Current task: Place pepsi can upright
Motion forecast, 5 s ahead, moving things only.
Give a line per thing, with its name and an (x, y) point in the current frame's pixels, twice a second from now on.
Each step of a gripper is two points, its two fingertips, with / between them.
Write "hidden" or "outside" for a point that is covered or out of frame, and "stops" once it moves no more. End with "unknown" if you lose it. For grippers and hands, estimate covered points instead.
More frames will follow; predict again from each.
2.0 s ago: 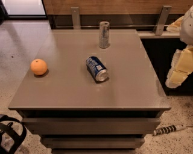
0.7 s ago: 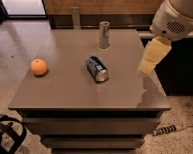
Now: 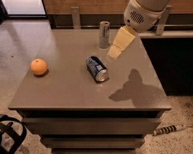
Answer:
blue pepsi can: (97, 69) (97, 69) (97, 69) (97, 69) (97, 69) (97, 69) (97, 69) (98, 68) (100, 67) (99, 66) (101, 65)
robot gripper: (111, 59)/(136, 26) (97, 55)/(133, 33) (91, 55)/(130, 37) (88, 56)/(127, 40) (83, 61)/(122, 45) (82, 67)/(120, 50) (81, 72)/(118, 55) (87, 72)/(113, 58) (93, 70)/(108, 61) (93, 69)/(107, 61) (94, 68)/(108, 59)

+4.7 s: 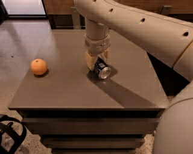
blue pepsi can: (99, 66) (101, 64) (107, 60) (112, 53) (112, 51) (109, 53) (108, 57) (106, 58) (103, 59) (102, 60) (104, 59)
robot gripper: (93, 69)/(106, 61) (95, 67)/(109, 58) (100, 62)/(114, 53) (105, 56)/(116, 48) (105, 54)/(114, 46) (103, 56)/(111, 47) (104, 60)/(110, 49) (103, 63)/(109, 50) (101, 63)/(107, 51) (99, 64)/(105, 52) (101, 64)/(107, 52)

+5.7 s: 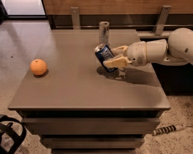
blue pepsi can: (106, 58) (110, 53) (113, 48) (111, 51) (110, 55) (108, 58) (107, 60) (107, 61) (110, 60) (114, 59) (115, 57)
robot gripper: (104, 63)/(110, 51) (108, 59)/(113, 47) (111, 54)/(116, 43) (109, 58)/(115, 45) (107, 62)/(115, 50) (106, 65)/(113, 53) (104, 67)/(111, 56) (104, 68)/(111, 56) (107, 67)/(114, 55) (111, 65)/(118, 54) (112, 63)/(119, 51)

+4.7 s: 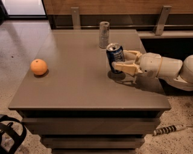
blue pepsi can: (116, 58) (114, 57) (112, 58) (111, 60) (110, 61) (108, 63) (107, 63) (107, 63) (107, 63) (107, 63) (84, 65)
robot gripper: (113, 64)/(120, 53) (112, 63)/(118, 52) (110, 64)/(116, 52) (109, 66)/(115, 54) (107, 67)/(113, 55) (105, 69)/(112, 57) (104, 70)/(111, 58) (104, 70)/(111, 58) (104, 70)/(110, 58) (104, 71)/(111, 59) (104, 77)/(114, 56)

